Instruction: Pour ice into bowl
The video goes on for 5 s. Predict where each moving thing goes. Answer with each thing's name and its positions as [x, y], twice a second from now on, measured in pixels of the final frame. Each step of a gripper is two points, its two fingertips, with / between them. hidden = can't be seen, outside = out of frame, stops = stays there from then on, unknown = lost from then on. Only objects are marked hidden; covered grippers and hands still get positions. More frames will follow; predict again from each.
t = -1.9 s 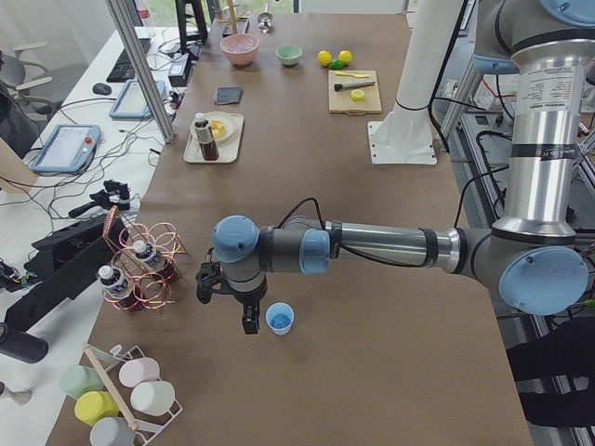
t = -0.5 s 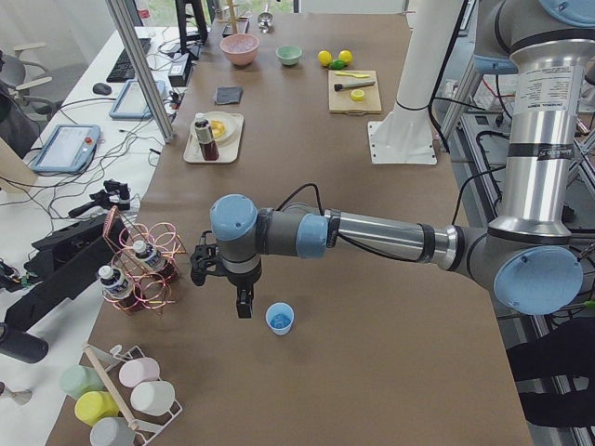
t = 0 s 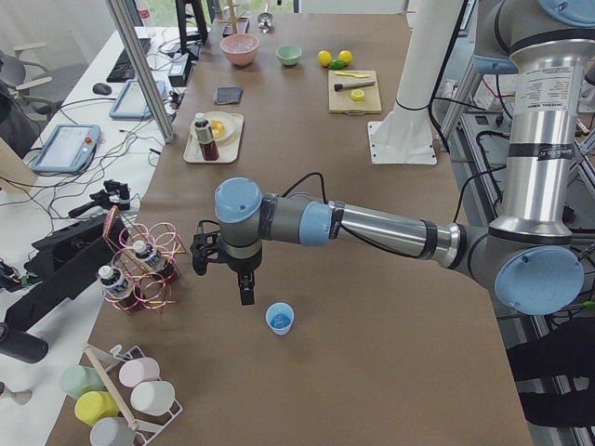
green bowl: [289, 56] [289, 56] [289, 56] [289, 56] [289, 56] [289, 56] [289, 56] [289, 56] [289, 57] [280, 51] [271, 51]
robot's left gripper: [250, 298]/[248, 266] [262, 283]/[254, 253] [265, 269]/[252, 244] [272, 258]/[253, 240] [278, 260]/[257, 246] [287, 264]/[263, 254] [296, 269]/[272, 262] [296, 269]/[270, 267] [289, 273]/[262, 274] [290, 277]/[263, 279] [298, 286]/[272, 290]
robot's right gripper: [280, 8]/[282, 1] [276, 25]/[276, 17] [271, 37]/[270, 29] [274, 43]/[273, 35] [278, 47]/[277, 39] [280, 51]/[279, 43] [287, 51]/[286, 43] [289, 52]/[288, 48] [289, 51]/[289, 51] [282, 48]/[281, 47] [272, 41]/[272, 40]

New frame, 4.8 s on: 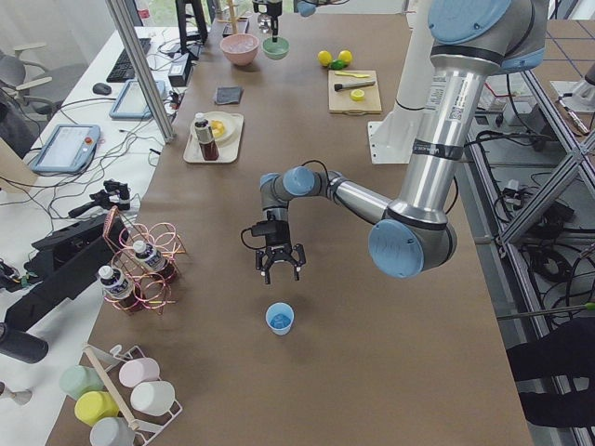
green bowl: [275, 48] [265, 55] [258, 76] [261, 99] [269, 118] [279, 135] [288, 151] [289, 157] stops
robot's left gripper: [296, 281]/[269, 284] [300, 291]/[274, 296] [302, 297]/[276, 302] [304, 300]/[278, 305] [298, 298]/[272, 303] [292, 300]/[266, 304] [291, 305]/[264, 308] [291, 307]/[265, 310] [293, 308]/[266, 312] [295, 311]/[267, 315] [296, 315]/[269, 319]
robot's right gripper: [276, 43]/[276, 42] [266, 46]/[266, 45] [258, 67]/[258, 66] [263, 87]/[263, 86] [271, 108]/[271, 107] [278, 128]/[278, 127] [288, 142]/[289, 141] [293, 148]/[293, 147] [283, 141]/[284, 138] [268, 121]/[272, 109] [248, 73]/[250, 63]

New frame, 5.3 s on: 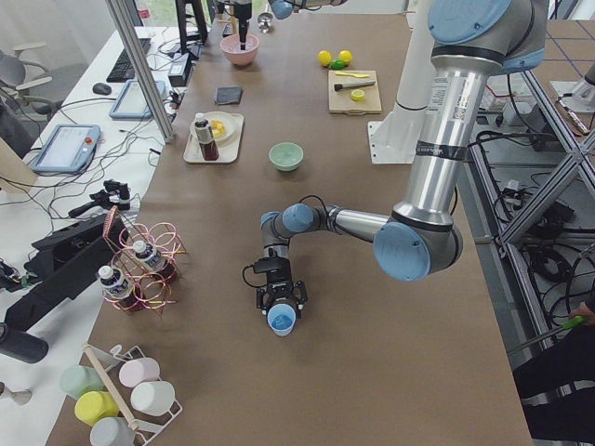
light blue cup: [282, 320] [279, 316] [277, 313] [274, 273] [270, 227] [266, 181] [277, 154] [288, 130] [287, 128] stops
ice cubes: [282, 321] [280, 318] [278, 315] [274, 275] [270, 229] [266, 183] [277, 156] [288, 131] [287, 130] stops
robot's left gripper: [298, 321]/[271, 325] [299, 327]/[273, 330] [292, 321]/[271, 324] [275, 277]/[255, 277] [269, 216]/[249, 213] [279, 184]/[261, 180] [289, 157]/[272, 153] [298, 139]/[281, 134] [302, 136]/[286, 130] [301, 136]/[286, 131] [294, 130]/[278, 125]
robot's right gripper: [244, 44]/[244, 35] [255, 20]/[253, 12] [268, 10]/[268, 3] [275, 8]/[275, 0] [276, 8]/[277, 0] [278, 9]/[280, 1] [280, 9]/[281, 1] [283, 9]/[284, 1] stops

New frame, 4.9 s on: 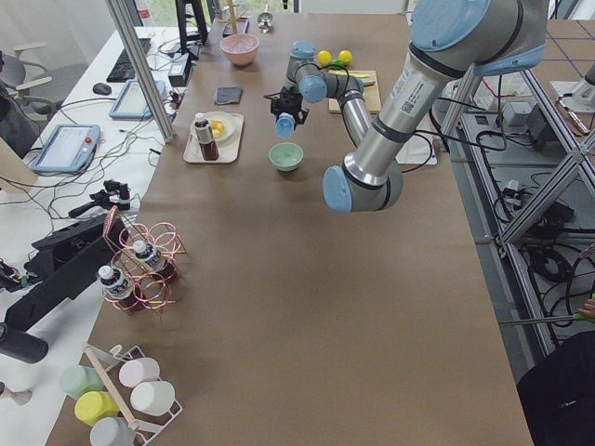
light blue cup: [284, 125] [282, 132] [280, 138] [279, 137] [278, 135] [283, 132] [279, 134] [269, 139] [252, 159] [246, 190] [256, 232]
ice cubes: [284, 127] [282, 134] [280, 140] [279, 141] [278, 140] [283, 154] [285, 160] stops
robot's left gripper: [295, 131]/[280, 125] [289, 140]/[273, 135] [288, 140]/[272, 136] [282, 135]/[267, 131] [286, 134]/[271, 130] [293, 133]/[279, 130] [289, 124]/[275, 122] [275, 135]/[260, 132] [251, 159]/[234, 155] [246, 192]/[227, 187] [251, 237]/[230, 231]

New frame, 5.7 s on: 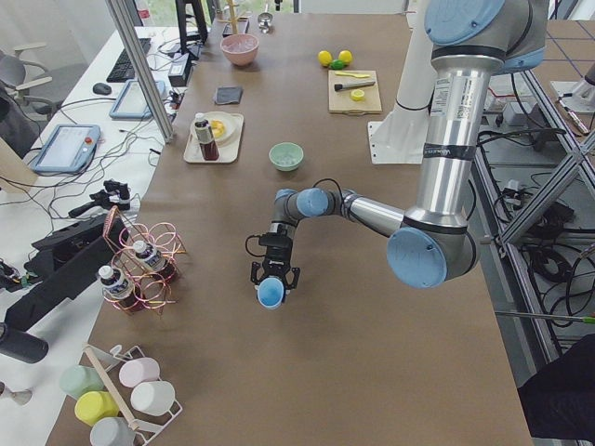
light blue cup: [271, 293] [279, 300] [287, 308] stops
green bowl: [285, 156] [285, 156] [285, 156] [285, 156] [285, 156] [285, 156] [285, 156] [286, 156] [286, 157] [281, 150] [271, 134]
ice cubes: [285, 161] [285, 161] [285, 161] [285, 161] hidden hidden hidden hidden hidden [281, 153] [271, 137]
robot's left gripper: [284, 307]/[262, 303] [297, 318]/[276, 315] [300, 317]/[276, 314] [297, 305]/[270, 300] [302, 300]/[273, 295] [305, 290]/[277, 284] [275, 293]/[249, 284] [246, 343]/[227, 324] [248, 362]/[233, 331] [254, 353]/[244, 317] [254, 327]/[247, 291]
robot's right gripper: [278, 10]/[280, 2] [272, 10]/[276, 2] [264, 24]/[270, 15] [262, 60]/[269, 50] [274, 99]/[280, 87] [285, 127]/[290, 114] [287, 146]/[292, 132] [283, 150]/[287, 136] [282, 149]/[285, 140] [286, 149]/[286, 148] [277, 140]/[277, 140]

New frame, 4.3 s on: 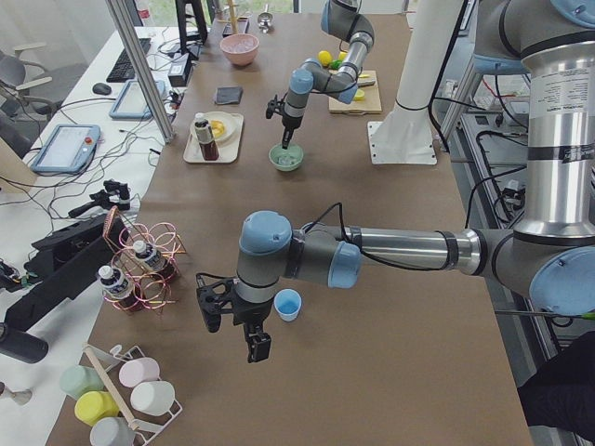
green bowl: [286, 157] [276, 141] [265, 125] [255, 109] [262, 78] [269, 48] [273, 41] [276, 35] [280, 36] [283, 39] [283, 44]
ice cubes: [286, 161] [276, 145] [265, 129] [255, 112] [262, 82] [269, 51] [273, 44] [276, 38] [280, 38] [283, 41] [283, 46]
robot's left gripper: [252, 358]/[240, 324] [254, 342]/[246, 306] [253, 317]/[247, 281] [255, 313]/[249, 278] stops
robot's right gripper: [284, 149]/[286, 145] [283, 147]/[283, 146] [269, 128]/[269, 127] [258, 98]/[258, 98] [260, 64]/[260, 64] [268, 41]/[268, 41] [272, 32]/[272, 32] [274, 28]/[273, 27] [280, 30]/[279, 29] [281, 34]/[281, 34] [282, 38]/[282, 38]

